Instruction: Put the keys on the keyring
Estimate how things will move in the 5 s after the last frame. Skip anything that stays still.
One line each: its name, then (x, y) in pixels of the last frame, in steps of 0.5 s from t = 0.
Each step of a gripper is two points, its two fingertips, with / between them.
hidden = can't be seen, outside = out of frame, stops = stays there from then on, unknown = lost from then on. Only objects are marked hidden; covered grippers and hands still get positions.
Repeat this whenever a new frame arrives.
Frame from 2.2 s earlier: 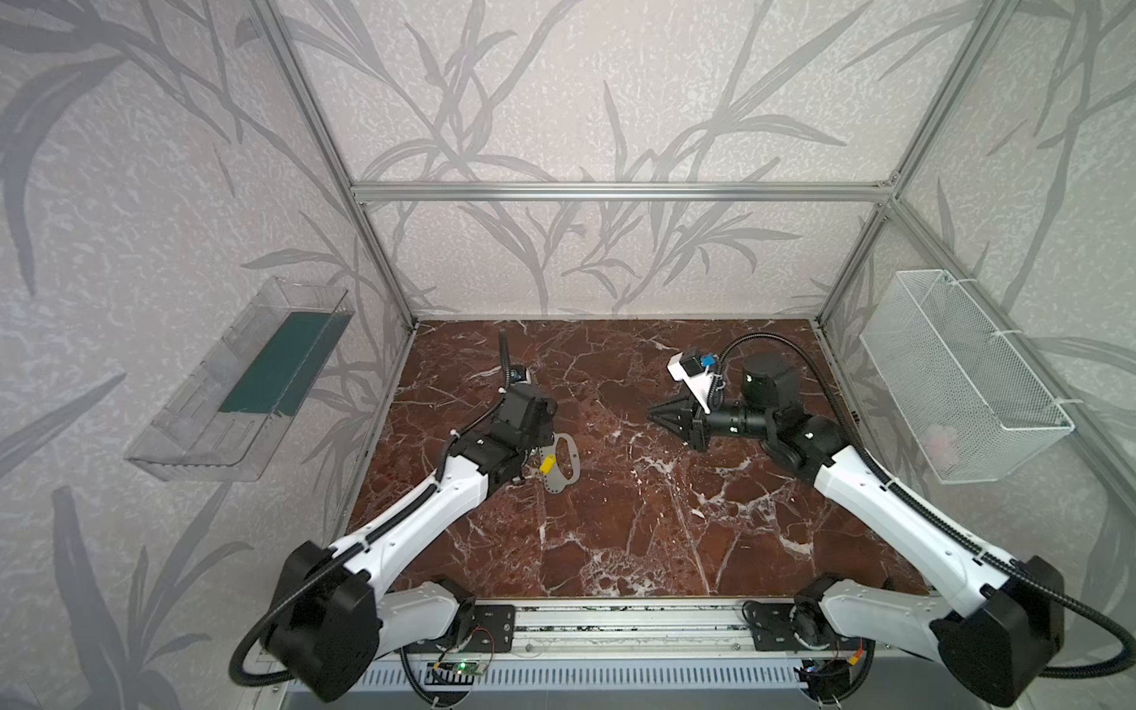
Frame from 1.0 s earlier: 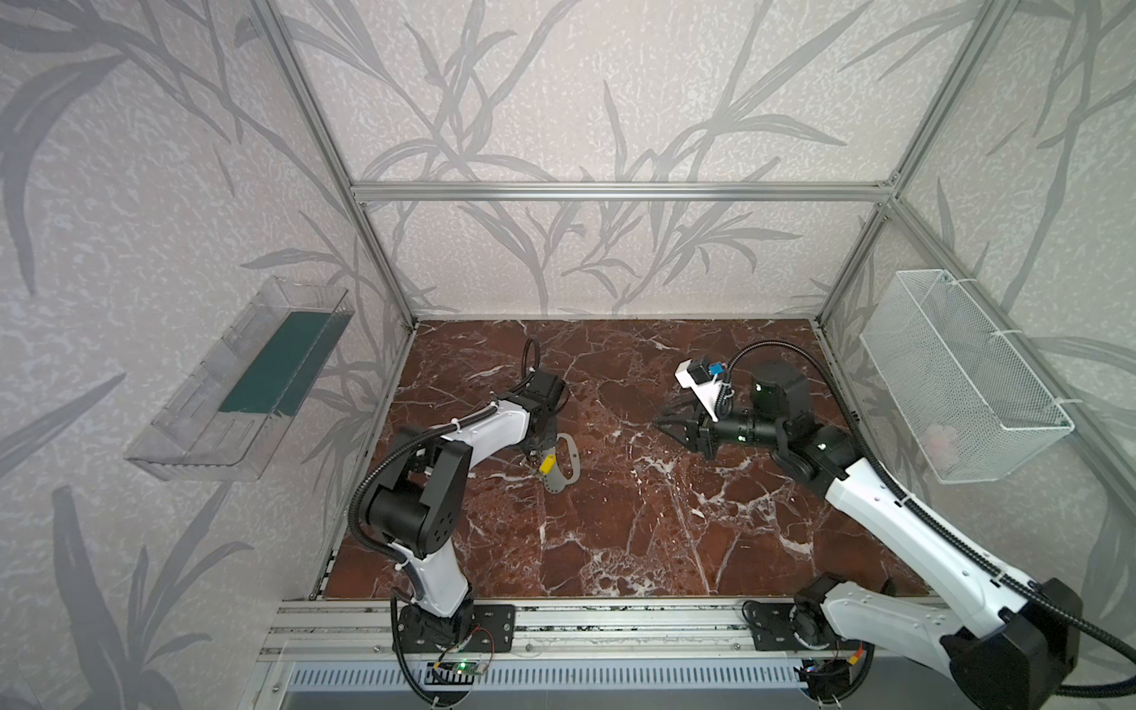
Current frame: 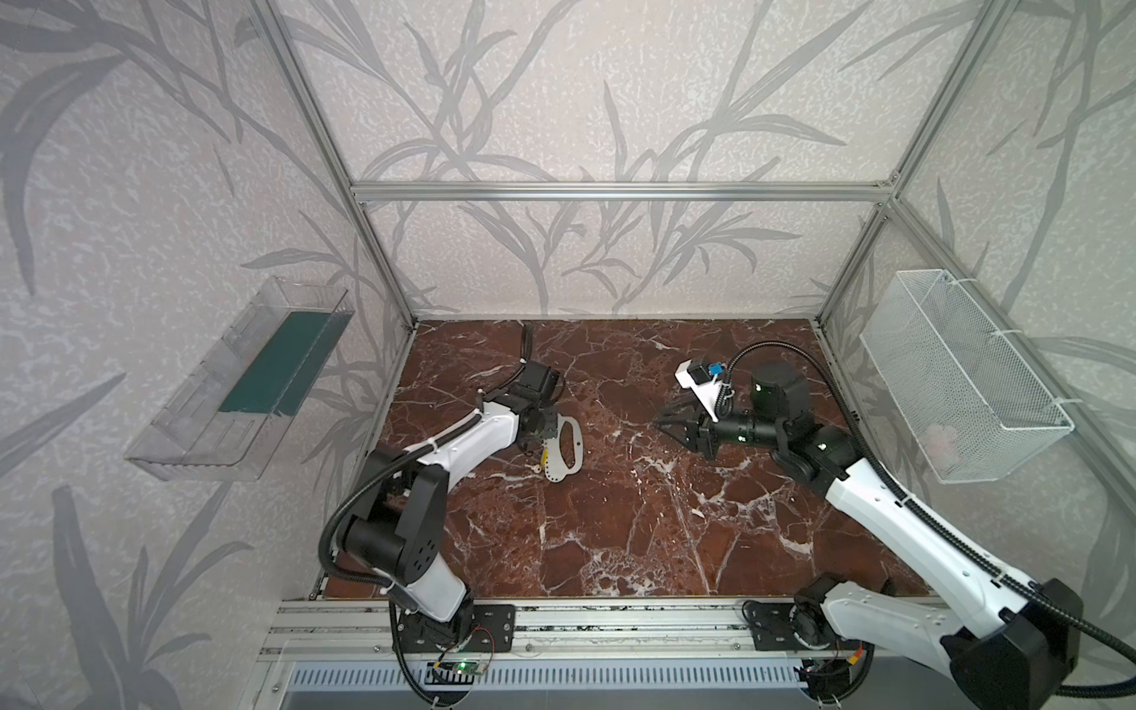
grey metal keyring plate: (563, 449) (561, 403) (575, 383) (593, 379) (580, 374) (582, 373) (587, 369) (614, 369) (653, 365) (651, 398) (651, 409)
key with green tag: hidden (556, 355) (577, 343) (587, 345) (571, 334) (573, 332) (568, 332) (602, 364) (638, 362) (632, 399) (630, 411)
key with yellow tag: (543, 461) hidden hidden hidden hidden hidden (581, 382) (584, 394) (618, 394) (607, 431) (610, 443)
left gripper: (541, 438)/(550, 437) (561, 371)/(563, 380) (575, 355)/(577, 360) (588, 357)/(589, 363) (574, 348)/(577, 353) (575, 346)/(579, 351) (571, 343)/(575, 348) (556, 350)/(568, 350) (570, 361)/(583, 367) (612, 378)/(623, 394) (607, 377)/(622, 404)
right gripper: (653, 417)/(655, 424) (657, 408)/(653, 421) (648, 389)/(641, 406) (609, 393)/(595, 410) (587, 397)/(573, 420) (573, 375)/(566, 392) (600, 376)/(598, 383) (627, 369)/(625, 375) (668, 365)/(666, 370) (669, 393)/(667, 398) (670, 402)/(668, 407)

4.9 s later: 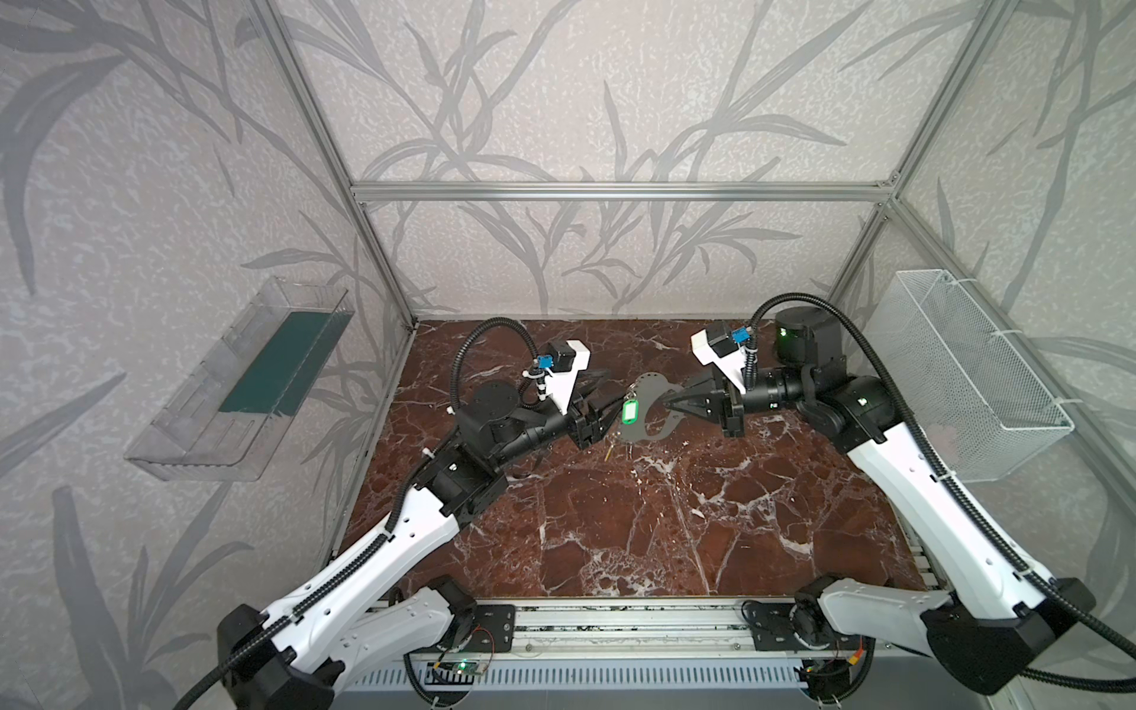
left gripper: (609, 376)/(623, 401) (607, 382)/(624, 413) (613, 384)/(633, 415) (615, 376)/(641, 406) (626, 382)/(641, 402) (633, 390)/(638, 398) (627, 392)/(628, 398) (616, 390)/(627, 410) (632, 399)/(635, 403) stops

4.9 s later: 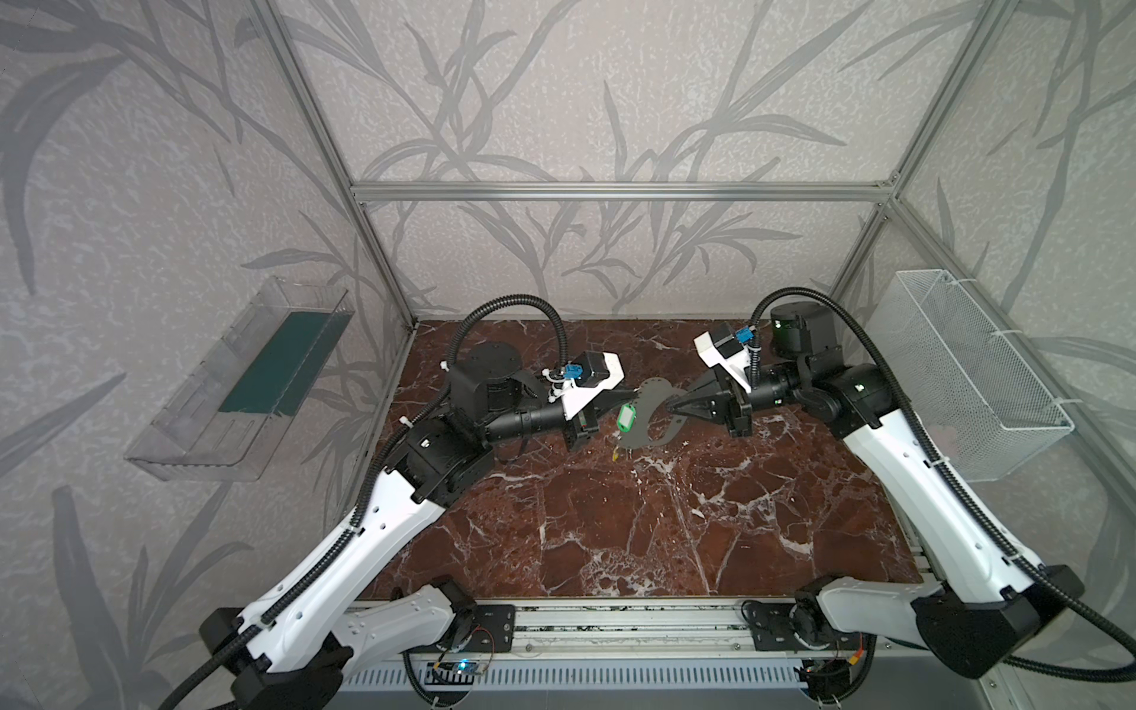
grey metal keyring plate: (651, 414) (649, 410) (647, 409) (645, 410) (645, 408) (644, 408) (647, 398) (633, 371) (617, 353) (612, 343) (608, 336)
key with green tag: (627, 417) (623, 411) (620, 407) (617, 405) (617, 402) (620, 400) (621, 390) (604, 365) (592, 351) (587, 344) (582, 339)
key with yellow tag: (614, 454) (612, 451) (611, 452) (612, 458) (612, 457) (607, 457) (610, 454) (600, 431) (584, 412) (572, 402) (570, 395)
left gripper: (635, 392)/(637, 396) (629, 387)/(631, 391) (626, 384)/(627, 388) (624, 382)/(626, 386) (622, 383)/(624, 386) (623, 379)/(625, 383) (627, 362)/(629, 367) (607, 336)/(610, 342) (592, 323)/(595, 328) (585, 316)/(588, 321) (577, 310)/(581, 316)
right gripper: (675, 406)/(673, 412) (671, 401)/(669, 407) (668, 399)/(666, 404) (666, 398)/(665, 403) (667, 395)/(666, 402) (666, 384)/(666, 400) (676, 376)/(672, 399) (677, 385)/(666, 411) (626, 394)/(614, 416) (588, 384)/(579, 401) (587, 372)/(577, 387)

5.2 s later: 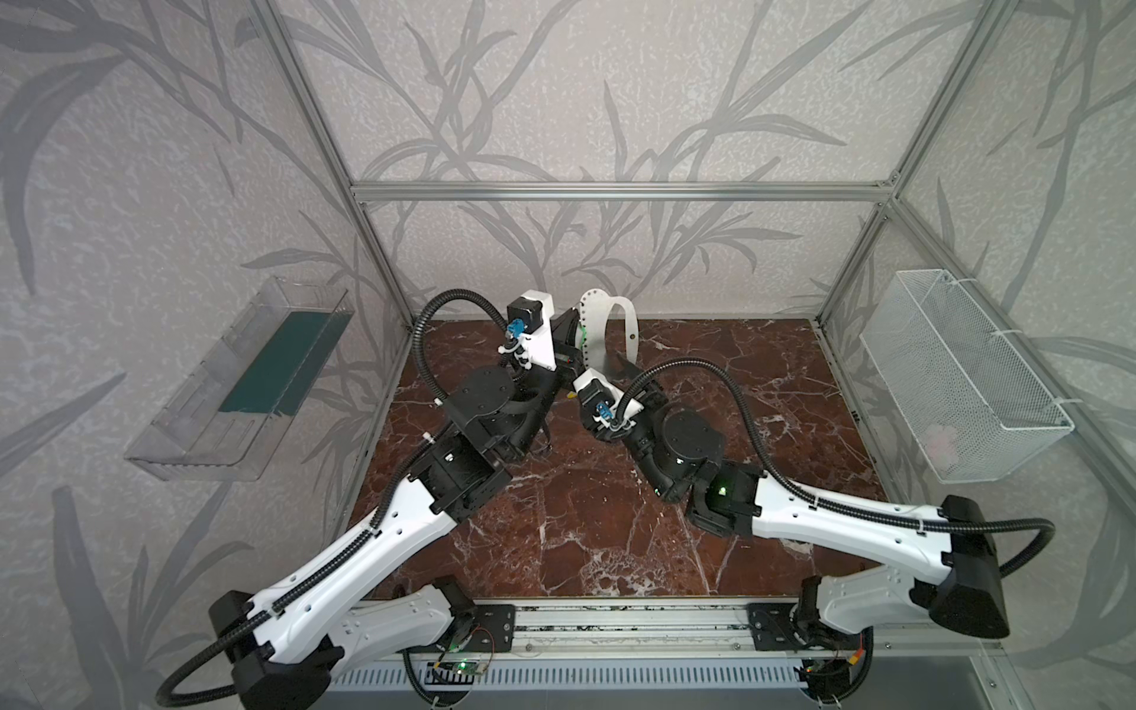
grey metal keyring plate: (607, 334) (617, 351) (626, 369) (636, 384) (645, 395) (653, 403) (654, 405) (655, 406) (648, 410) stops
key with green tag: (580, 337) (593, 341) (606, 344) (617, 354) (625, 373) (632, 390) stops
key with yellow tag: (572, 394) (595, 388) (619, 382) (637, 390) (646, 420) (654, 444) (657, 445) (659, 447) (635, 463) (622, 461) (632, 463)
left gripper: (575, 309)/(579, 314) (584, 312)/(588, 318) (593, 316)/(596, 321) (603, 326)/(607, 331) (615, 348)/(619, 352) (625, 366)/(629, 370) (628, 368)/(631, 372) (631, 370)/(633, 374) (623, 371)/(627, 376) (617, 374)/(625, 383) (624, 380)/(633, 391)
right gripper: (589, 369)/(579, 383) (621, 375)/(611, 389) (652, 380)/(643, 394) (667, 379)/(659, 394) (657, 369)/(650, 386) (649, 361)/(643, 380) (647, 365)/(643, 378) stops

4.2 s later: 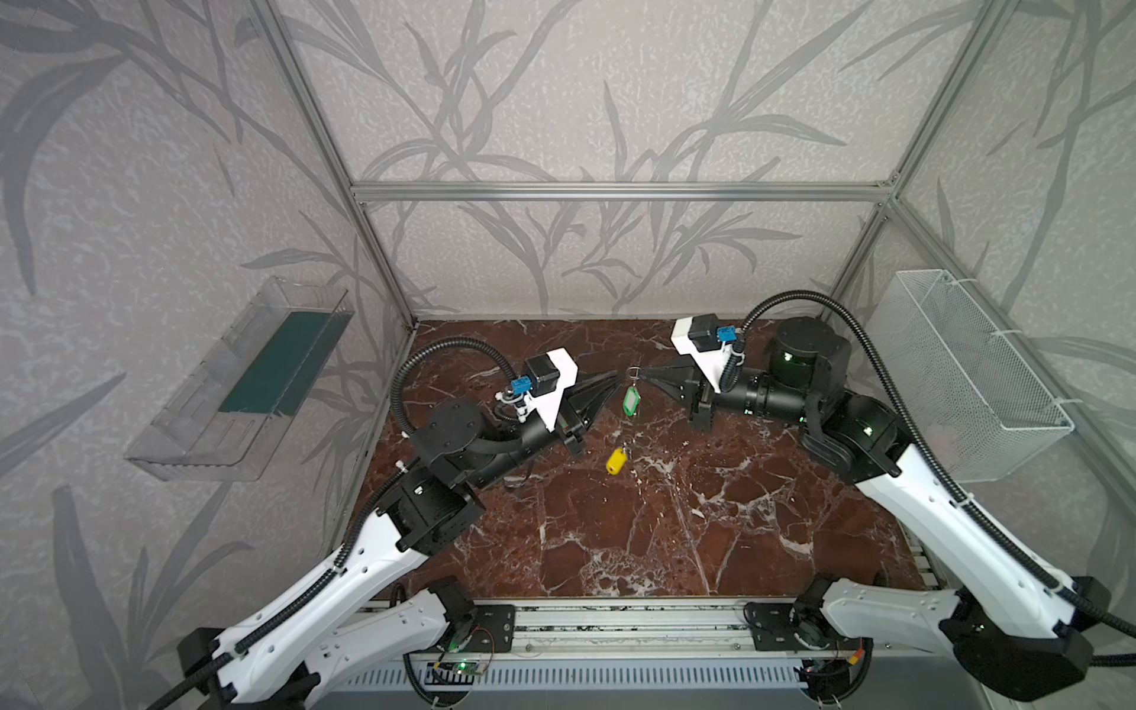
grey metal keyring plate: (643, 410) (644, 410) (645, 410) (645, 410) (635, 412) (628, 416) (628, 421) (627, 426) (627, 431) stops
key with yellow tag: (616, 460) (626, 462) (636, 464) (636, 461) (613, 461) hidden hidden hidden (609, 463) (628, 505) (615, 497)
left gripper: (612, 371)/(619, 378) (620, 377)/(628, 386) (627, 382)/(637, 394) (631, 385)/(638, 394) (629, 388)/(631, 393) (624, 393)/(626, 397) (621, 398)/(623, 401) (620, 403)/(622, 407) (619, 408)/(621, 412) (619, 397)/(621, 403) (616, 393)/(619, 398)
right gripper: (639, 371)/(639, 376) (641, 372)/(641, 377) (643, 372)/(643, 378) (643, 373)/(643, 378) (639, 377)/(639, 382) (637, 383)/(637, 389) (637, 390)/(637, 396) (636, 399)/(636, 405) (635, 408)/(635, 414) stops

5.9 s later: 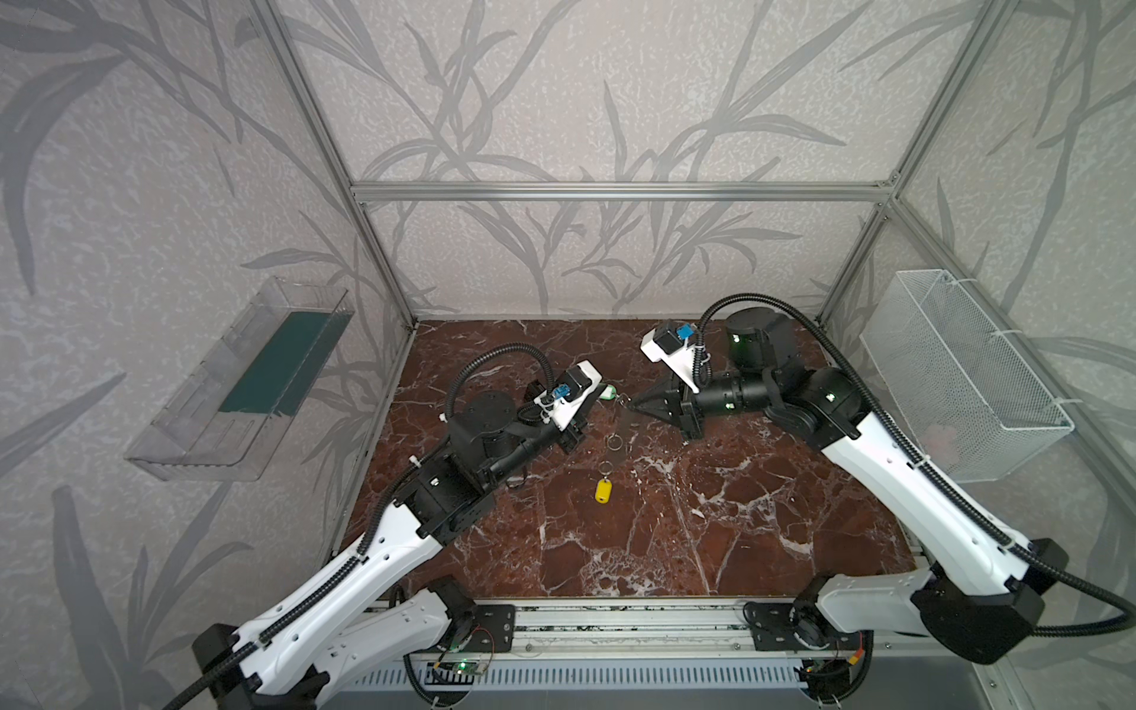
grey metal keyring plate: (619, 437) (620, 442) (622, 446) (622, 441) (619, 444) (619, 445) (618, 442) (612, 428) (612, 402) (618, 387) (623, 392)
key with green tag: (607, 392) (611, 415) (613, 432) (611, 431) (609, 433) (609, 430) (609, 427) (604, 414) (602, 387) (606, 373) (612, 383)
key with yellow tag: (603, 490) (610, 491) (623, 496) (625, 480) (625, 491) (621, 497) (619, 488) (618, 468) (625, 439) (633, 421) (630, 427)
left gripper: (602, 389)/(605, 394) (591, 382)/(597, 391) (590, 387)/(598, 398) (602, 400)/(608, 408) (614, 405)/(616, 410) (614, 401)/(617, 407) (611, 398)/(615, 404) (605, 385)/(608, 391) (600, 359)/(603, 366) (602, 345)/(604, 353) (608, 353)/(610, 360)
right gripper: (628, 401)/(628, 406) (627, 403)/(627, 408) (626, 405)/(626, 410) (622, 405)/(622, 410) (619, 404)/(619, 409) (619, 401)/(619, 406) (619, 398)/(620, 404) (625, 387)/(624, 399) (639, 375)/(631, 394) (642, 368)/(629, 388) (623, 359)/(613, 377)

